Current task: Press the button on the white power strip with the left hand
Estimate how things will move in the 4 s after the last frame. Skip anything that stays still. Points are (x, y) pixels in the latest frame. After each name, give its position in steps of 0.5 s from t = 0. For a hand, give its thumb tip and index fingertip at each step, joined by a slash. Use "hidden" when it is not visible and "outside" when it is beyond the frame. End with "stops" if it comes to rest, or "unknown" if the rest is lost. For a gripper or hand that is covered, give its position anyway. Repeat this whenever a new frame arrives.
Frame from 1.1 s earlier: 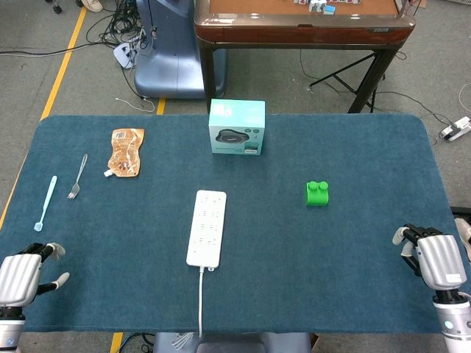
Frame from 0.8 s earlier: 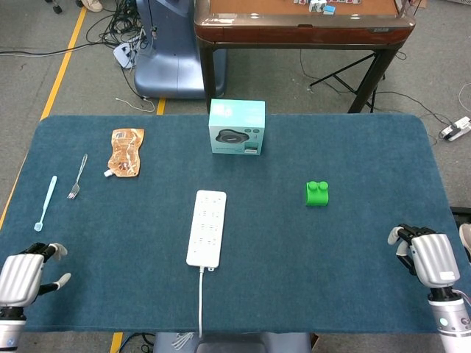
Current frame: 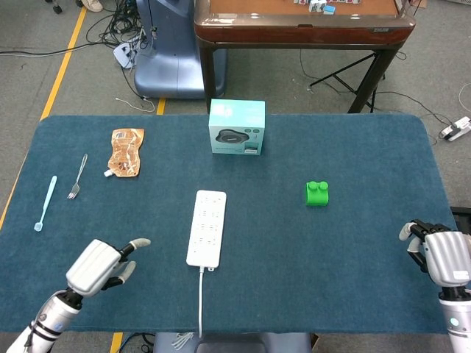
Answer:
left robot hand: (135, 263)/(150, 242) (173, 272)/(192, 255) (185, 268)/(203, 253) (182, 268)/(199, 253) (185, 266)/(202, 251) (187, 265)/(204, 251) stops

